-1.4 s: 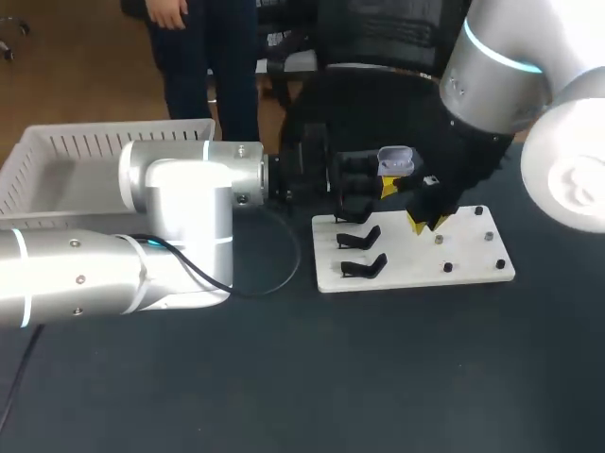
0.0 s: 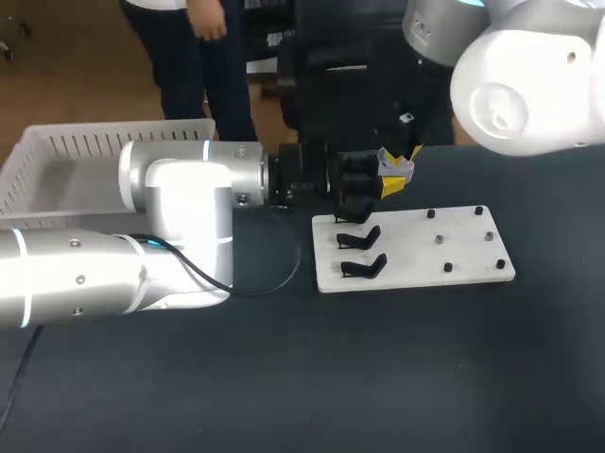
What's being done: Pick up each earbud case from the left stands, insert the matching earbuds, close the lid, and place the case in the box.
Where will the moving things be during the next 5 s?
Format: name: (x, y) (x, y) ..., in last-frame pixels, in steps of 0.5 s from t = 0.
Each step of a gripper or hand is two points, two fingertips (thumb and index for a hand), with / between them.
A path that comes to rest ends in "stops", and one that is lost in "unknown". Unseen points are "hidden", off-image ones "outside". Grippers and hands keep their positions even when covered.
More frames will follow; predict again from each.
black office chair: (371, 80) (366, 77) (361, 75) (360, 77) (359, 78) (357, 75) (355, 74) (354, 76) (360, 79) (362, 79) (365, 74)
hand on the left: (225, 33)/(217, 40) (189, 31)/(184, 41) (166, 36)/(163, 50) (173, 26)/(172, 42) (176, 17)/(174, 32) (167, 29)/(165, 45) (135, 53)/(133, 70) (102, 71)/(99, 87) (116, 63)/(114, 79) (159, 41)/(158, 56) (163, 36)/(162, 50)
hand on the right: outside outside outside outside (278, 2)/(282, 8) outside outside outside outside outside (262, 11)/(267, 22)
robot's right gripper: (398, 162)/(406, 157) (394, 161)/(402, 156) (391, 160)/(399, 155) (391, 161)/(399, 157) (390, 163)/(398, 158) (390, 165)/(397, 161) (390, 167)/(397, 162) (385, 170)/(398, 160) (384, 167)/(401, 156) (379, 147)/(397, 136) (388, 132)/(411, 125)

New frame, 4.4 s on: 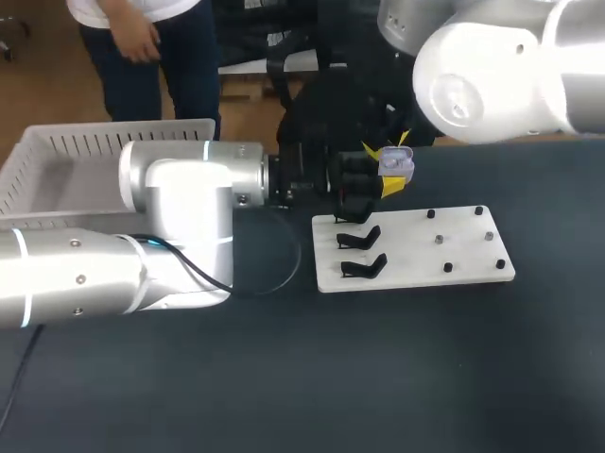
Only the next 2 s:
purple earbud case: (396, 166) (396, 166) (396, 166) (386, 161) (368, 154)
black office chair: (361, 80) (364, 74) (371, 74) (375, 74) (378, 74)
hand on the left: (159, 42)/(158, 58) (160, 37)/(159, 51) (177, 31)/(176, 48) (169, 26)/(168, 42) (146, 20)/(143, 35)
hand on the right: outside (264, 10)/(269, 23) (255, 11)/(259, 19) (246, 13)/(249, 22) (236, 16)/(239, 29)
robot's left gripper: (400, 169)/(403, 180) (400, 170)/(403, 180) (400, 170)/(403, 180) (401, 171)/(403, 181) (385, 157)/(388, 168)
robot's right gripper: (377, 155)/(394, 144) (387, 131)/(411, 121) (394, 145)/(418, 139) (401, 156)/(428, 150) (433, 147)/(488, 144)

